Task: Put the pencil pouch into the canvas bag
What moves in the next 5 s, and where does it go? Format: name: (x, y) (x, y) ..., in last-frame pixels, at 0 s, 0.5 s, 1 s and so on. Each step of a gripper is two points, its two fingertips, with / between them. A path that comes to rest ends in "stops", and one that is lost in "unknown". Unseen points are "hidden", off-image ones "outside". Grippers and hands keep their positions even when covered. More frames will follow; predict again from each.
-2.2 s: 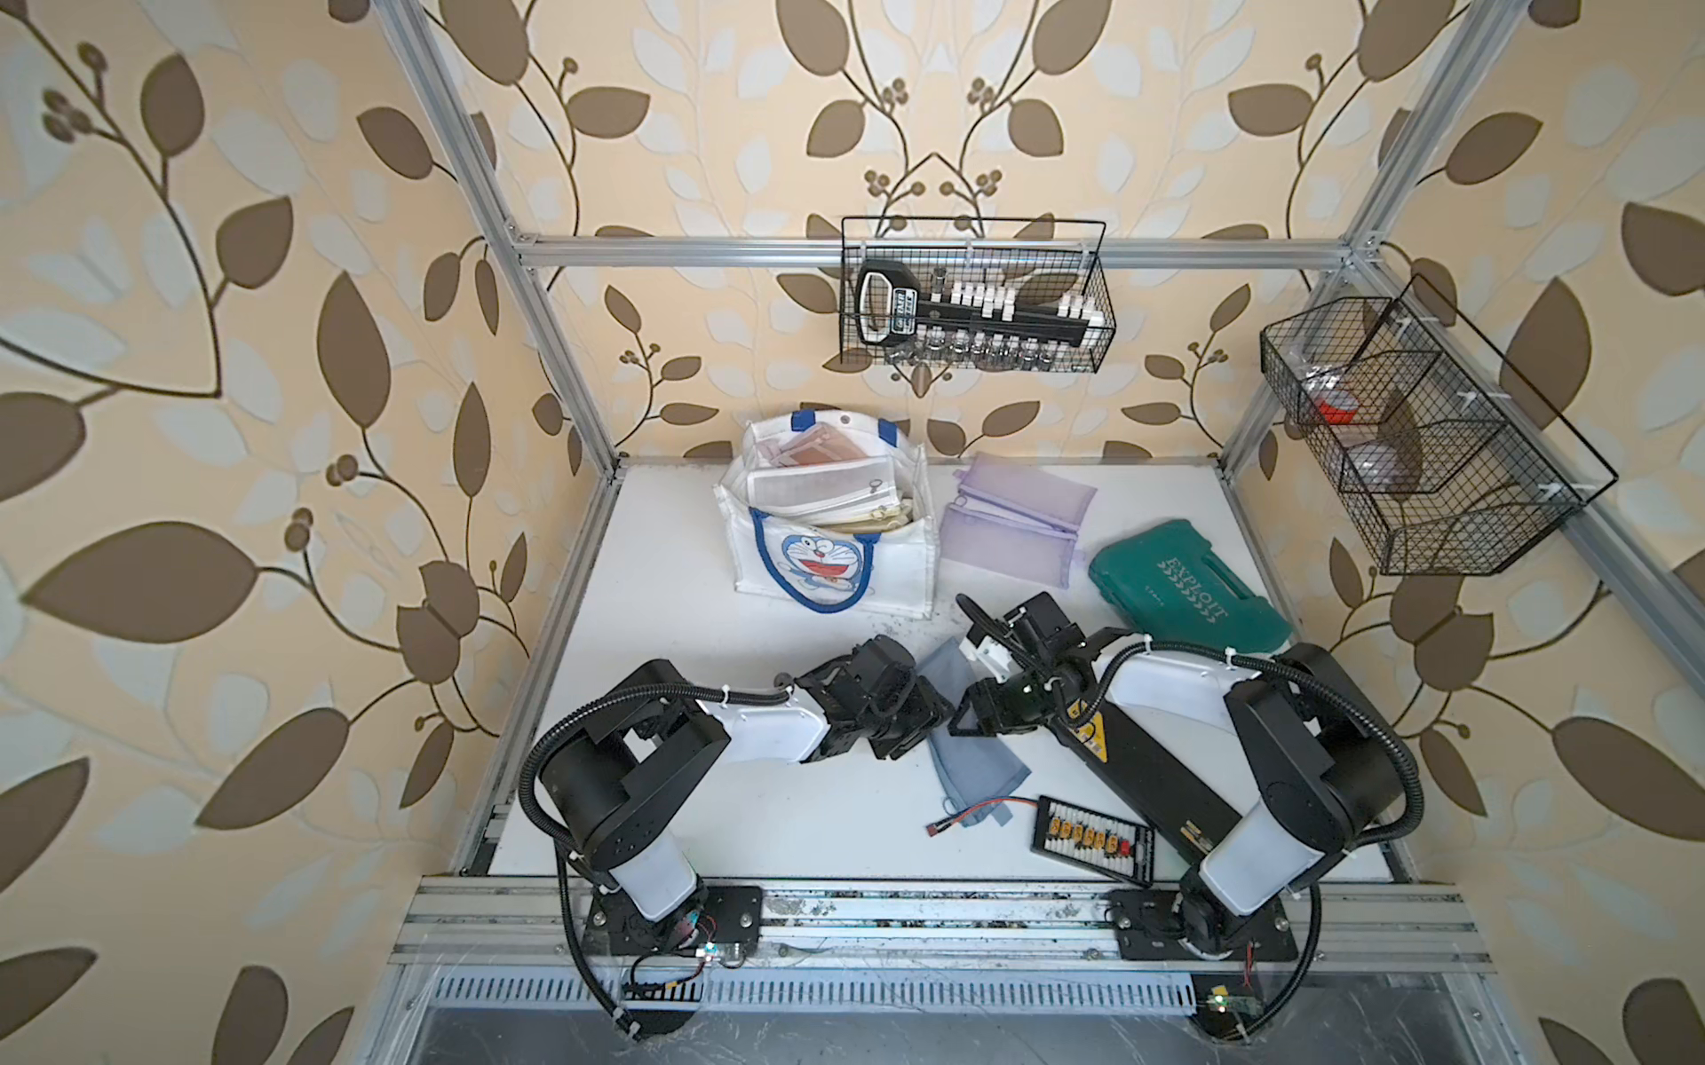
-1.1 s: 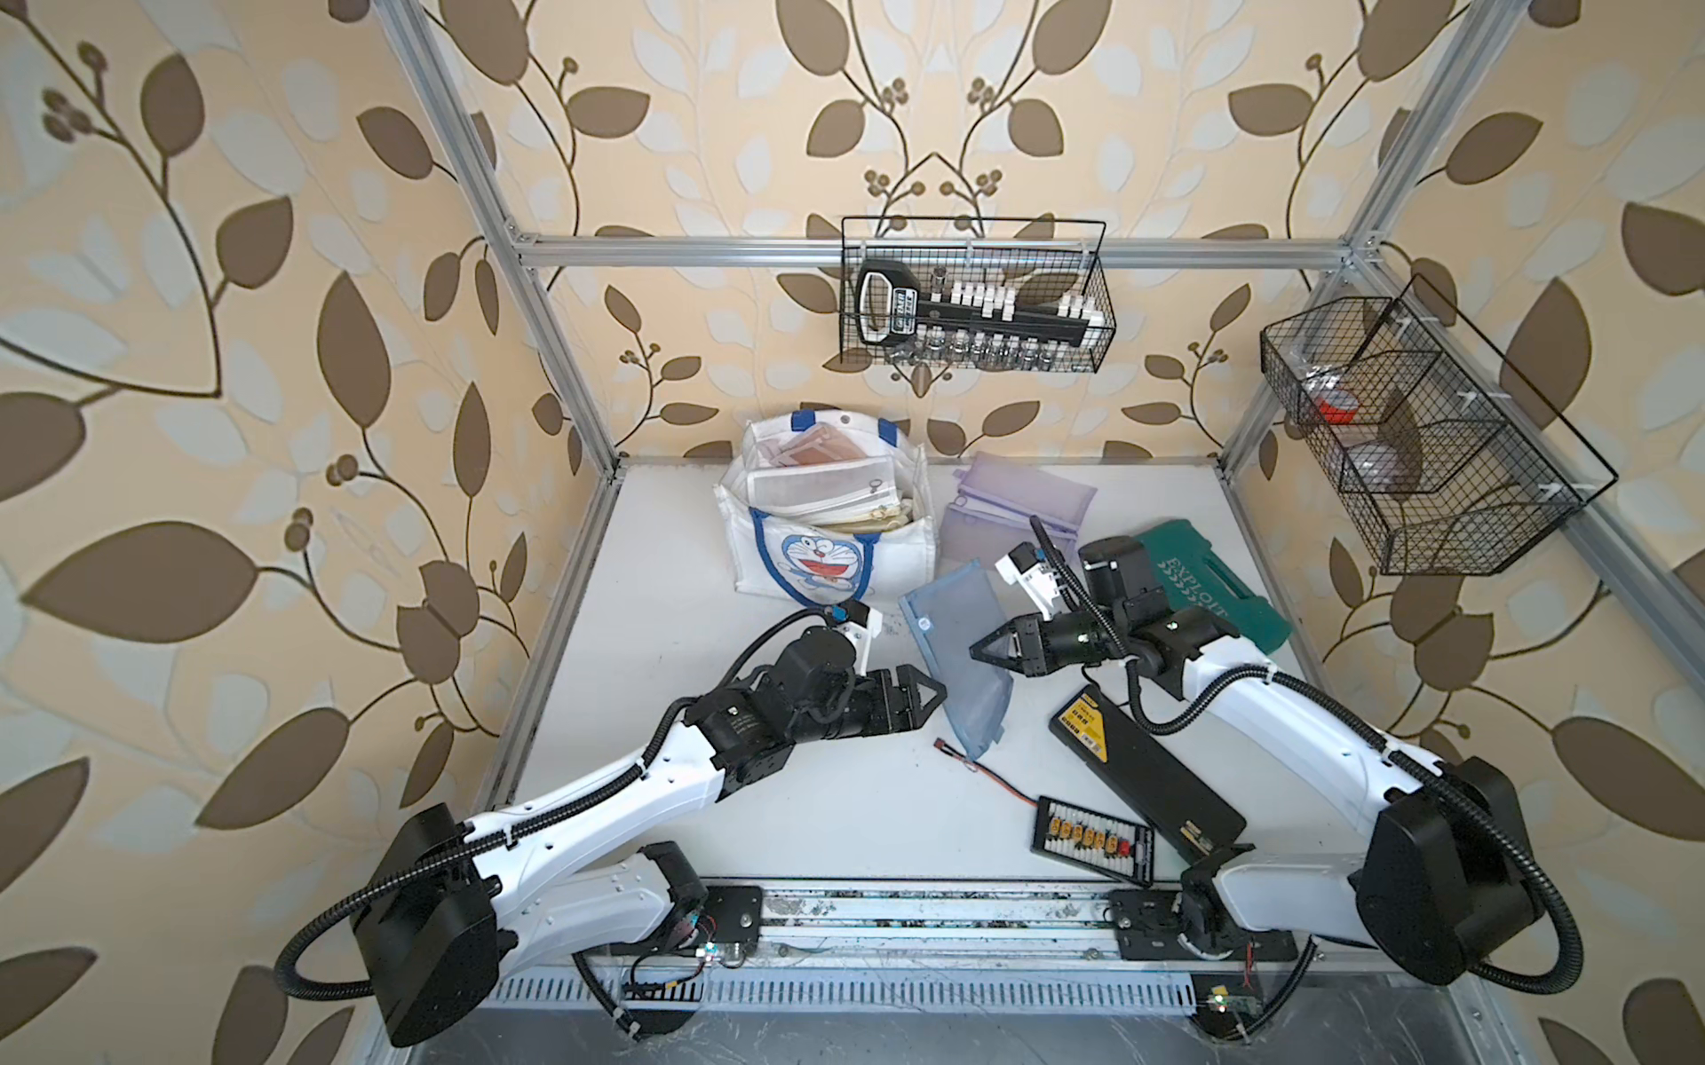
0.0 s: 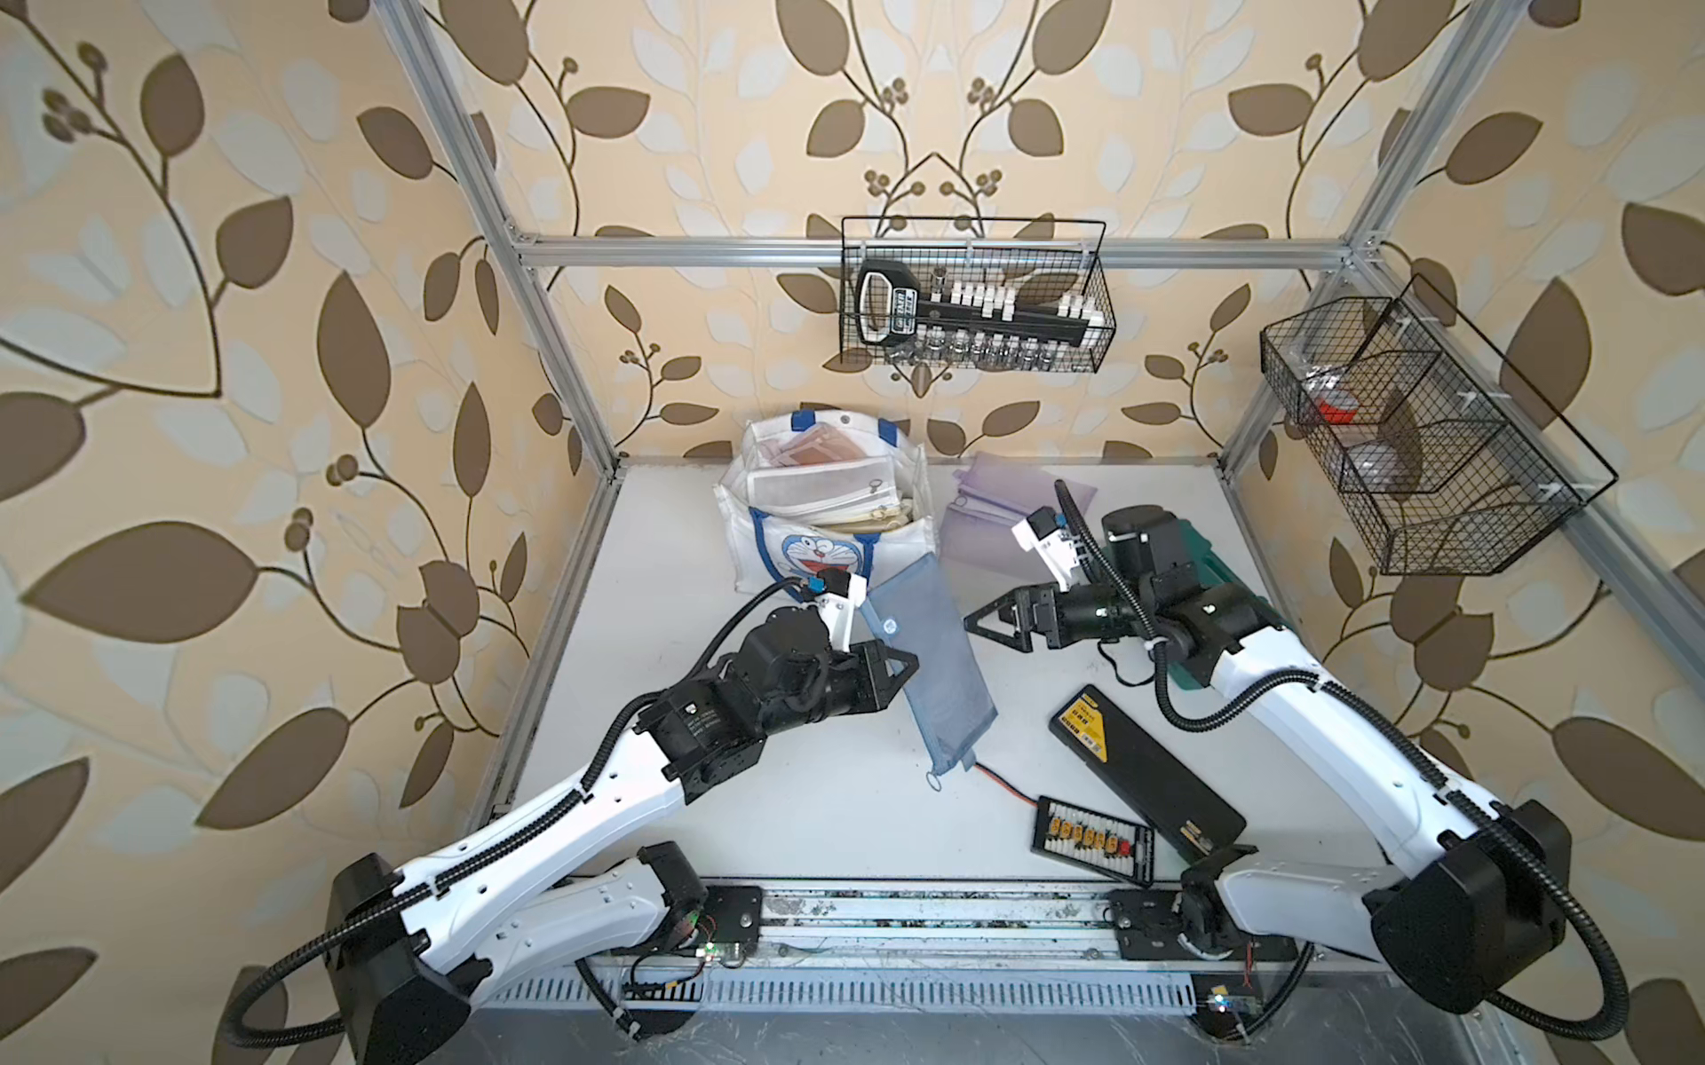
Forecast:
blue-grey mesh pencil pouch: (930, 663) (854, 512) (823, 453) (832, 476) stops
purple mesh pencil pouch: (1010, 535) (1010, 535) (1010, 535) (1010, 535) (1010, 535) (1010, 535) (1010, 535) (1010, 536) (1008, 547) (996, 577) (978, 594)
purple mesh pencil pouch: (1023, 503) (1023, 503) (1023, 503) (1023, 503) (1023, 503) (1023, 503) (1023, 503) (1024, 501) (1029, 511) (1035, 549) (1042, 594)
robot's left gripper: (914, 661)/(916, 661) (846, 481)/(847, 480) (812, 461)/(812, 459) (799, 500)/(821, 471) (765, 498)/(795, 463) (786, 539)/(824, 509) (792, 642)/(829, 615) (784, 659)/(819, 629) (780, 649)/(815, 617) (766, 650)/(801, 617) (766, 667)/(802, 635)
robot's right gripper: (967, 622)/(999, 615) (1002, 573)/(1052, 569) (1015, 572)/(1066, 566) (1035, 559)/(1086, 557) (1032, 559)/(1082, 557) (1023, 563)/(1074, 570) (1010, 497)/(1057, 510) (1008, 493)/(1051, 511) (1019, 507)/(1061, 527) (998, 561)/(1042, 578) (993, 630)/(1038, 641)

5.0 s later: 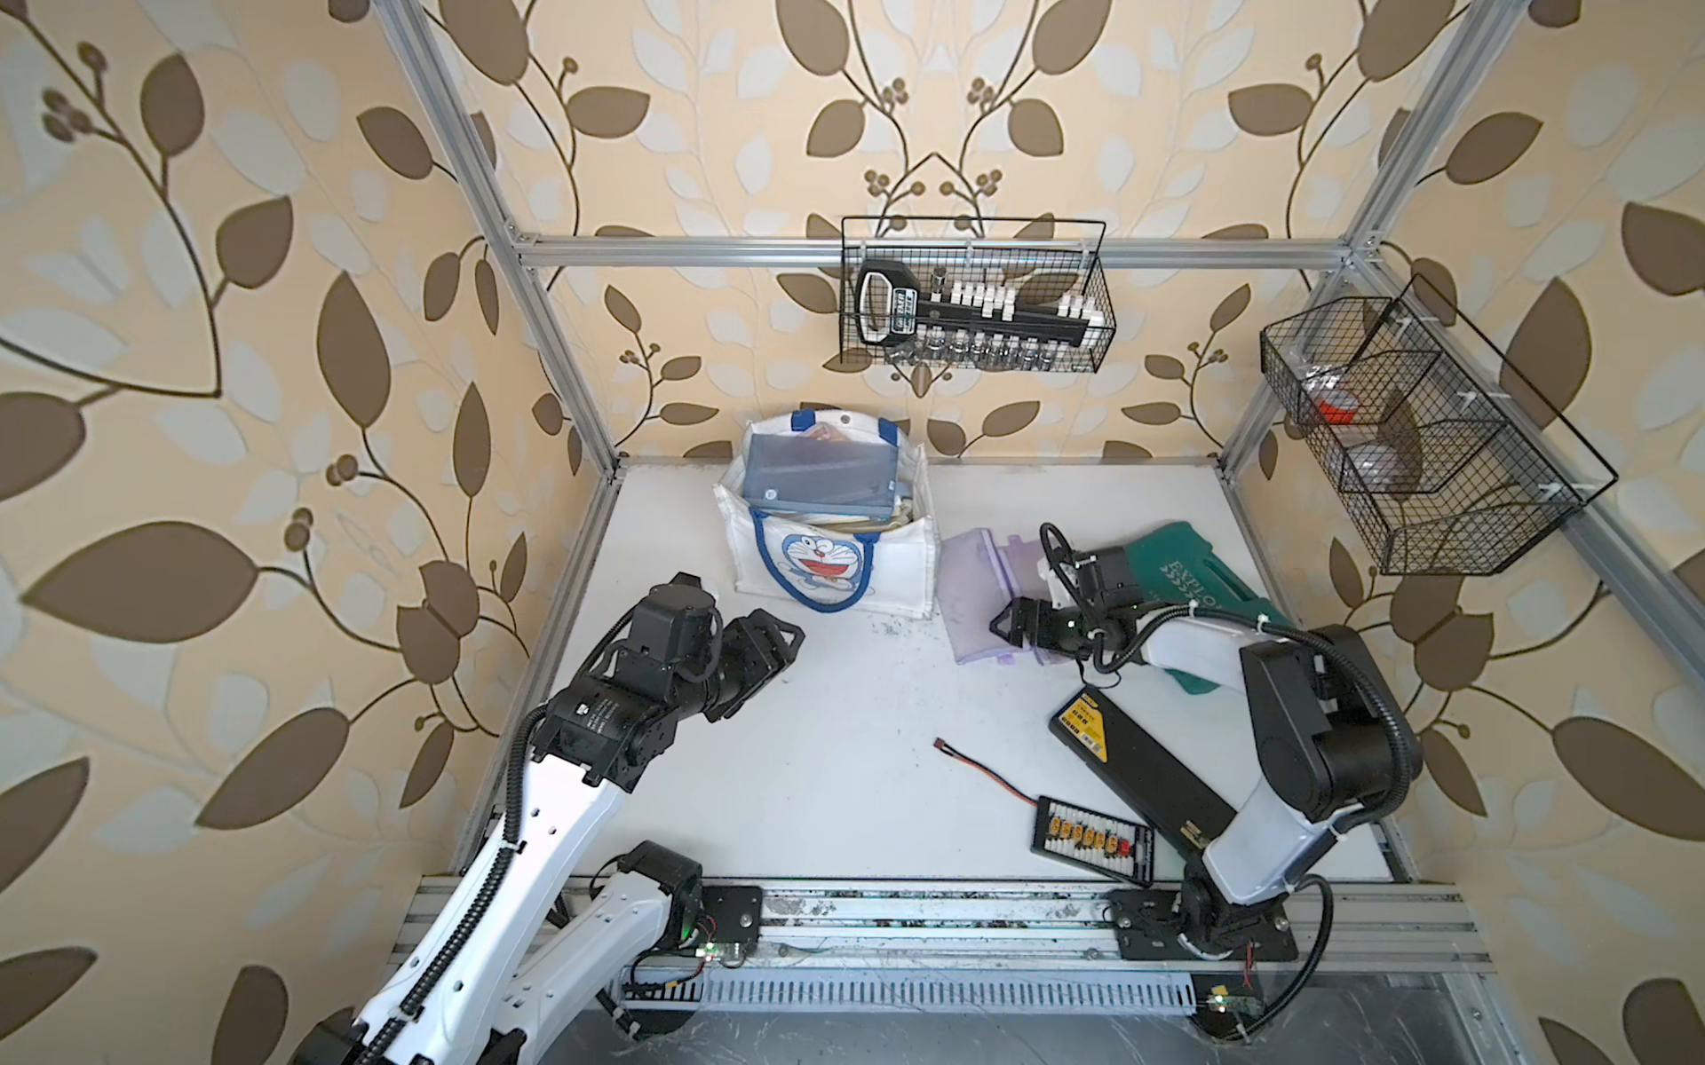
purple mesh pencil pouch: (978, 594) (974, 597) (972, 598) (970, 599) (968, 613) (995, 633) (1003, 632) (973, 659) (940, 657) (877, 609) (826, 485)
robot's left gripper: (766, 667)/(802, 635) (776, 699)/(812, 667) (773, 706)/(809, 674) (772, 712)/(807, 679) (768, 716)/(803, 683) (785, 711)/(826, 675) (852, 676)/(892, 648) (907, 644)/(943, 617) (927, 638)/(936, 631) (884, 589)/(885, 589) (824, 458)/(825, 457)
robot's right gripper: (993, 630)/(1038, 641) (1005, 657)/(1051, 668) (984, 608)/(1019, 614) (985, 614)/(1003, 616) (1002, 637)/(1003, 637) (1024, 632)/(1026, 632) (1040, 643)/(1042, 642) (1021, 669)/(1022, 668) (1001, 664)/(1001, 663) (997, 616)/(1031, 610) (1012, 603)/(1061, 597)

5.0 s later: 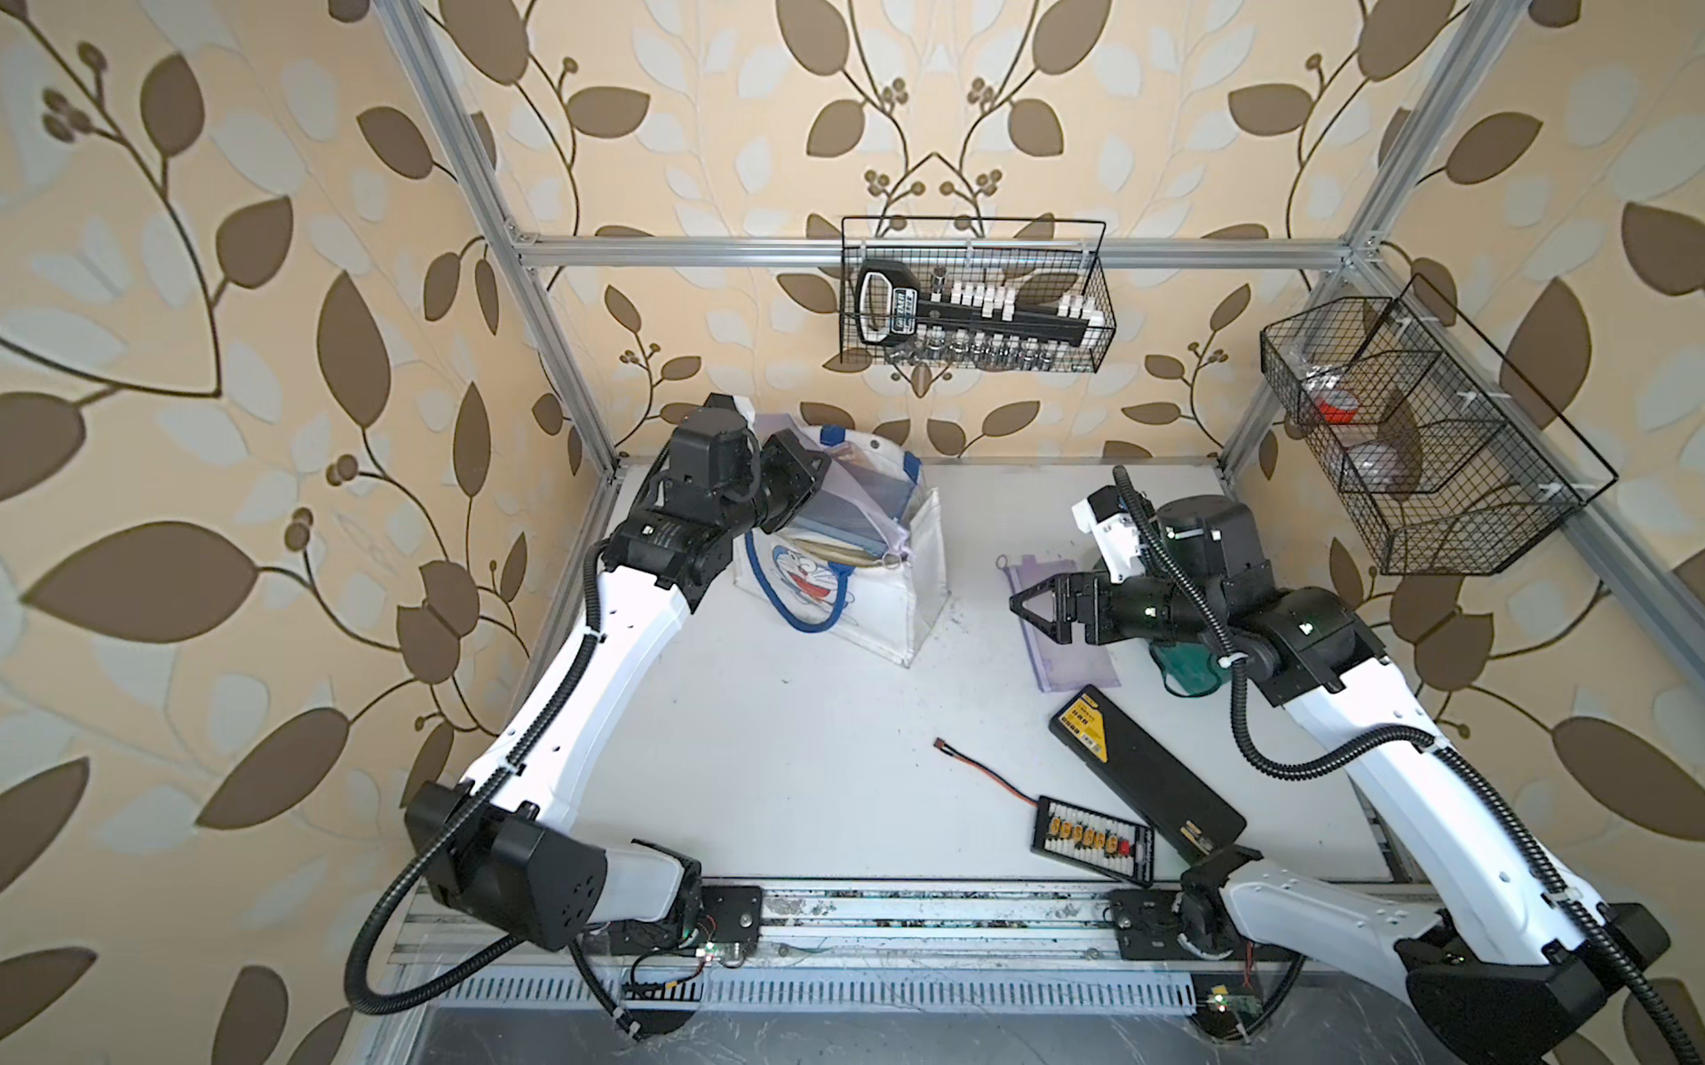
purple mesh pencil pouch: (1060, 620) (1060, 620) (1060, 620) (1060, 620) (1060, 620) (1060, 620) (1060, 620) (1060, 620) (1060, 620) (1049, 619) (1021, 619)
robot's left gripper: (824, 458)/(825, 457) (815, 454)/(815, 454) (790, 506)/(791, 505) (801, 513)/(801, 512) (777, 522)/(807, 493) (767, 544)/(780, 534) (786, 518)/(786, 518) (806, 492)/(808, 491) (909, 630)/(966, 634) (944, 712)/(1000, 715) (953, 667)/(999, 654)
robot's right gripper: (1012, 603)/(1061, 597) (1030, 600)/(1080, 595) (1031, 600)/(1081, 597) (1032, 605)/(1082, 602) (1035, 607)/(1086, 603) (1049, 612)/(1100, 615) (1062, 621)/(1111, 625) (1071, 625)/(1121, 631) (1080, 629)/(1128, 650) (1067, 626)/(1109, 649) (1025, 630)/(1059, 643)

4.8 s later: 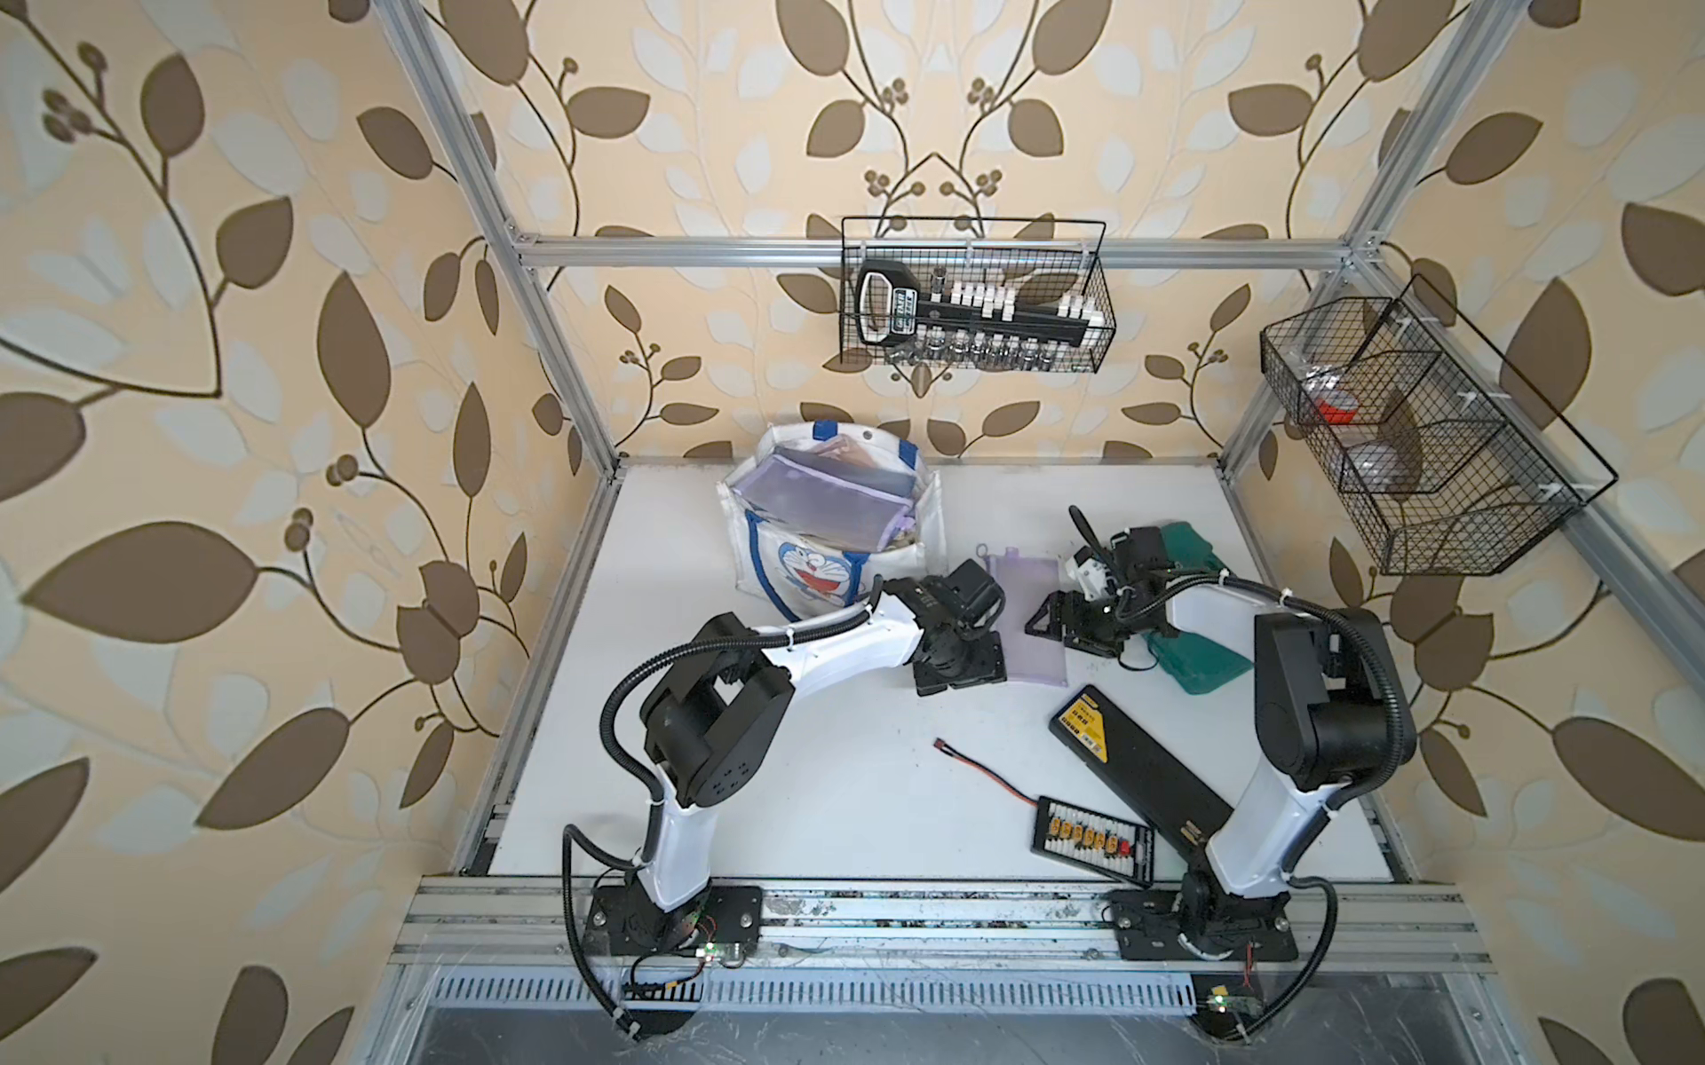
purple mesh pencil pouch: (1026, 618) (1012, 620) (1026, 612) (1026, 620) (1030, 608) (969, 528) (885, 423) (859, 447) (839, 468) stops
robot's left gripper: (950, 683)/(999, 673) (968, 660)/(1005, 648) (991, 661)/(992, 661) (1005, 668)/(1006, 668) (1013, 654)/(1014, 653) (1005, 585)/(1006, 585) (874, 459)/(875, 458) (836, 442)/(836, 442) (856, 488)/(857, 487) (860, 524)/(880, 501) (836, 524)/(899, 492)
robot's right gripper: (1028, 629)/(1064, 642) (1024, 633)/(1050, 646) (1029, 645)/(1047, 655) (1051, 625)/(1053, 625) (1060, 615)/(1070, 619) (1071, 574)/(1101, 587) (1068, 552)/(1118, 560) (1041, 553)/(1093, 554) (1046, 551)/(1098, 551) (1043, 553)/(1095, 553) (1065, 557)/(1122, 560)

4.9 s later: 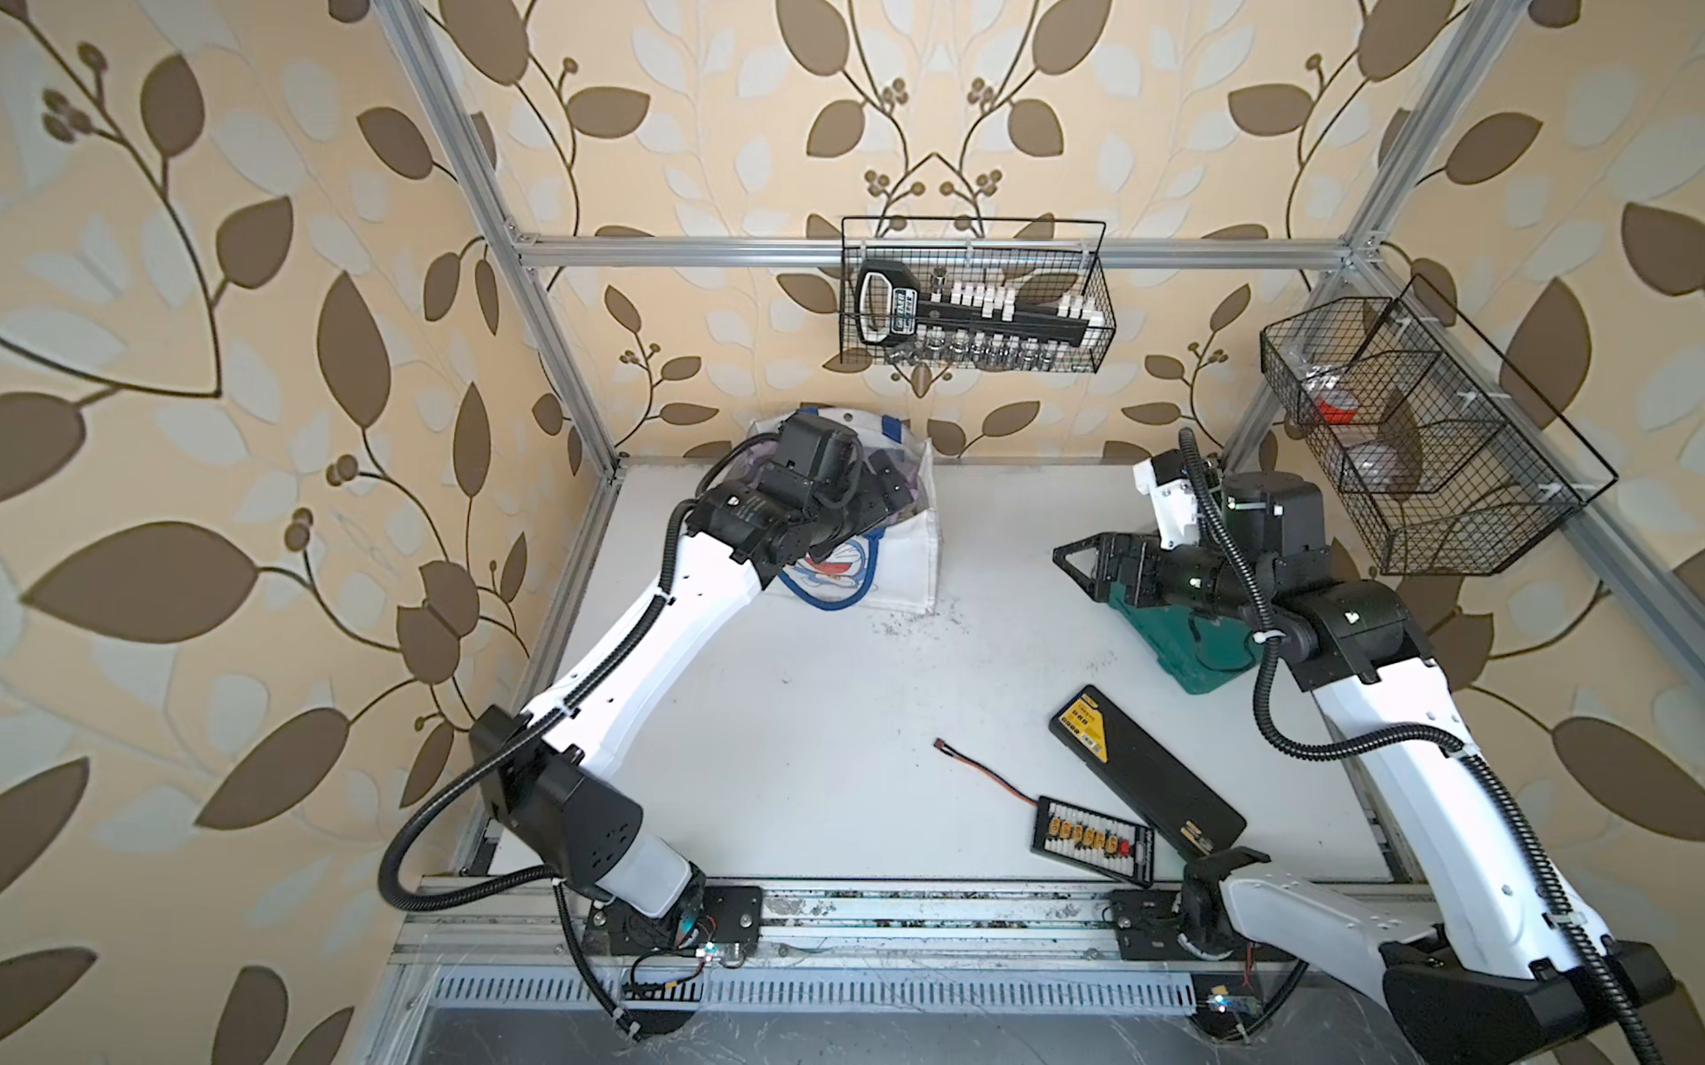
robot's left gripper: (846, 523)/(906, 484) (689, 651)/(765, 634) (642, 666)/(717, 649) (649, 632)/(715, 615) (685, 635)/(748, 629) stops
robot's right gripper: (1057, 554)/(1113, 555) (1140, 596)/(1205, 621) (1137, 618)/(1204, 631) (1126, 611)/(1190, 621) (1114, 603)/(1179, 608) (1110, 605)/(1175, 607) (1109, 606)/(1173, 607) (1108, 607)/(1171, 604) (1092, 613)/(1151, 601) stops

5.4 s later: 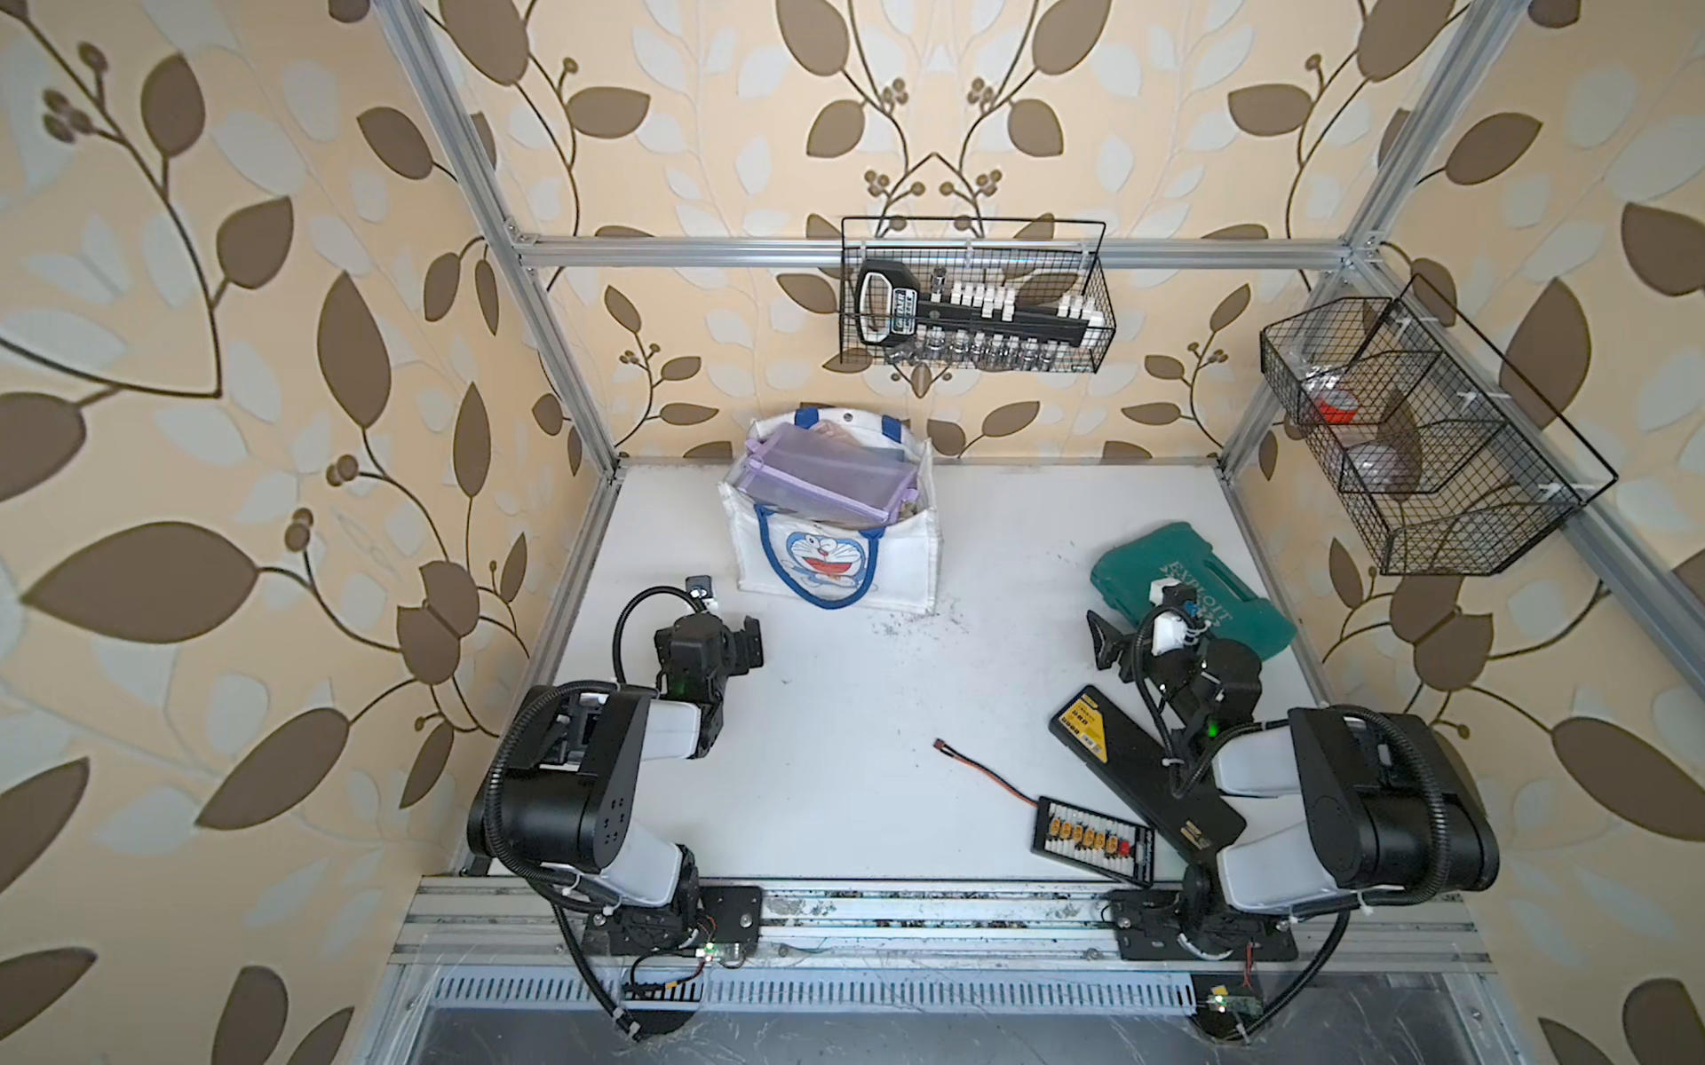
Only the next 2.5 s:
robot's right gripper: (1090, 614)/(1149, 600) (1090, 614)/(1149, 600) (1089, 614)/(1148, 600) (1111, 602)/(1178, 607) (1125, 601)/(1193, 610) (1102, 609)/(1165, 603)

